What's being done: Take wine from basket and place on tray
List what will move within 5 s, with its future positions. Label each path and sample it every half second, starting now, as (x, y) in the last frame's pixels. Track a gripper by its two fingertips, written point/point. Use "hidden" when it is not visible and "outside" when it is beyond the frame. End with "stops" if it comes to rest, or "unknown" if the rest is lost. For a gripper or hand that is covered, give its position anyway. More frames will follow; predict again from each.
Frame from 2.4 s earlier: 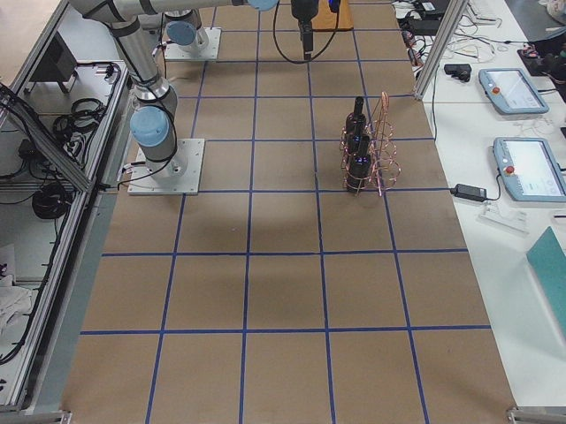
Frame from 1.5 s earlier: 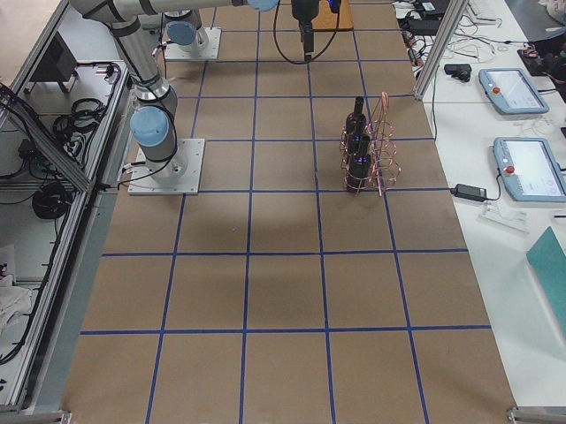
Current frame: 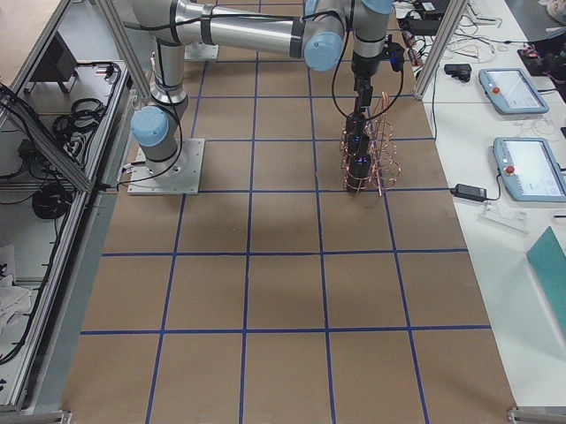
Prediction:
dark wine bottle: (358, 147) (358, 147) (358, 147) (358, 147) (360, 139) (355, 130) (332, 116) (309, 102) (290, 89) (288, 79) (285, 69)
robot's right gripper: (357, 89)/(361, 109) (361, 105)/(365, 124) (358, 114)/(362, 132) (358, 118)/(361, 133) (360, 121)/(362, 128) (365, 104)/(366, 111) (344, 77)/(345, 84) (304, 66)/(304, 73) (291, 55)/(290, 61) (286, 46)/(284, 51) (285, 40)/(283, 45)

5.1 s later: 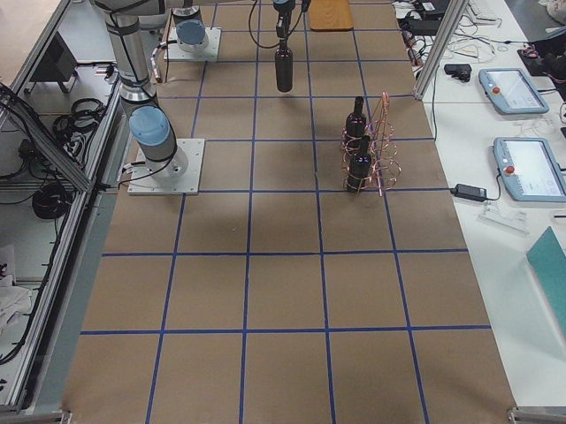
robot's left gripper: outside outside outside outside outside outside outside outside outside outside outside/(295, 10)
robot's right gripper: (285, 40)/(283, 45) (284, 36)/(281, 41) (284, 32)/(282, 37) (285, 37)/(283, 41) (283, 40)/(281, 44) (284, 39)/(282, 43) (286, 36)/(283, 44) (291, 27)/(287, 40) (306, 31)/(307, 46) (310, 39)/(313, 55) (309, 36)/(312, 53)

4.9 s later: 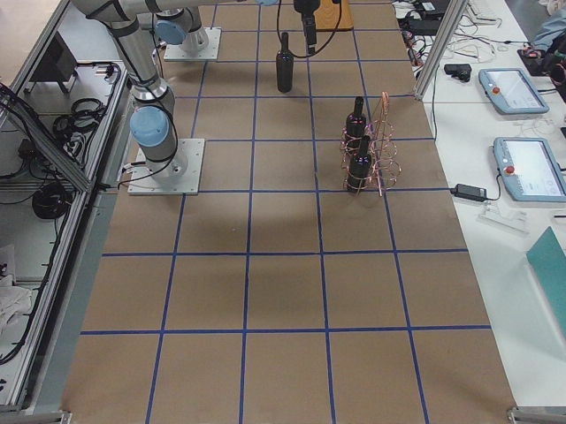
dark wine bottle: (285, 67) (285, 67) (285, 67) (285, 67) (285, 67) (285, 67) (285, 67) (285, 65) (304, 44) (317, 29) (331, 6)
robot's left gripper: outside/(299, 4) (286, 14)/(285, 26) (289, 28)/(288, 40) (292, 35)/(290, 47) (287, 39)/(286, 47) (284, 39)/(283, 47) (285, 40)/(284, 47) (284, 41)/(283, 46) (303, 18)/(303, 22) outside outside

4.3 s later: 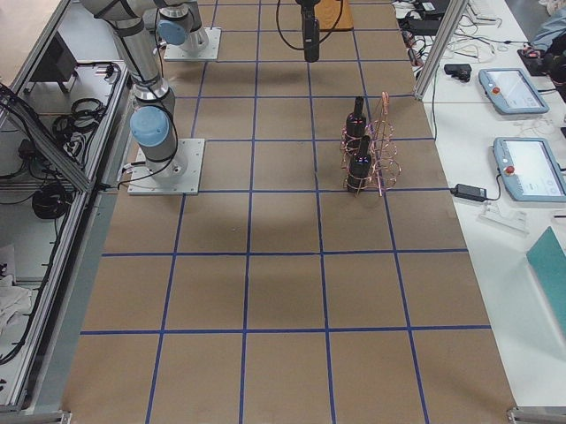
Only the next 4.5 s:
dark wine bottle: (311, 37) (326, 15) (335, 0) (335, 0) (334, 0) stops

